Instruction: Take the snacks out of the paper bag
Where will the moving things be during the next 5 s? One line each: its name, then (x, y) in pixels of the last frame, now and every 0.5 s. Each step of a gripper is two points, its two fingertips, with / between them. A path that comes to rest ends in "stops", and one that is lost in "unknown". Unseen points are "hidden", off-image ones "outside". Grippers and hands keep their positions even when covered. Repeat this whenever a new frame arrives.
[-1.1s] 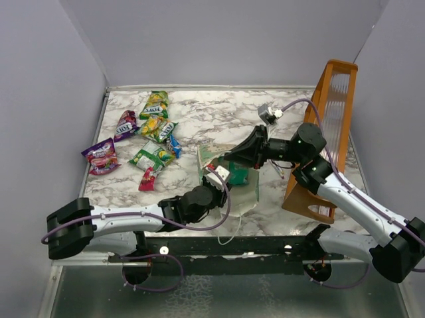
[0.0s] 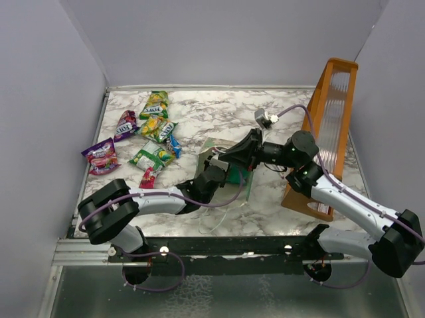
green paper bag: (226, 172) (226, 171) (229, 168) (232, 160) (230, 160) (233, 163) (239, 156) (240, 155) (241, 155) (242, 156) (216, 167)
teal snack pouch: (234, 172) (232, 171) (236, 170) hidden hidden (239, 172) (230, 165) (207, 133) (179, 118) (126, 143) (122, 177)
robot's left gripper: (218, 165)/(224, 168) (217, 159)/(229, 165) (222, 159)/(242, 169) (235, 155)/(244, 160) (236, 160)/(237, 161) (231, 178)/(231, 178) (221, 184)/(222, 185) (205, 147)/(205, 148) (173, 127)/(174, 128) (134, 148)/(135, 148) (121, 180)/(125, 177)
robot's right gripper: (219, 155)/(219, 154) (212, 144)/(212, 143) (212, 147)/(212, 146) (217, 151)/(217, 150) (219, 147)/(220, 146) (222, 137)/(222, 137) (231, 123)/(232, 122) (235, 131)/(236, 131) (233, 135)/(233, 134) (230, 138)/(230, 138) (216, 128)/(217, 127)

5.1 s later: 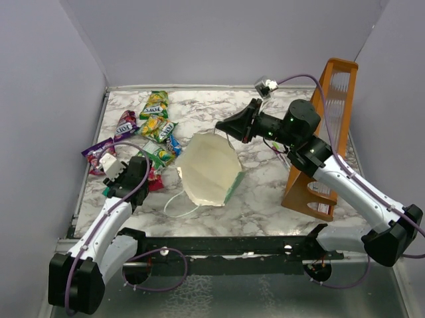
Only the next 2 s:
green paper bag: (210, 170) (197, 157) stops
small red snack packet: (154, 181) (160, 193) stops
robot's left gripper: (120, 186)/(128, 177) (116, 179)/(133, 160) (110, 163)/(131, 145) (72, 133)/(100, 115) (57, 94)/(101, 93)
robot's right gripper: (217, 124)/(217, 123) (224, 123)/(225, 123) (227, 117)/(231, 116) (235, 116)/(252, 107) (332, 115)/(361, 98)

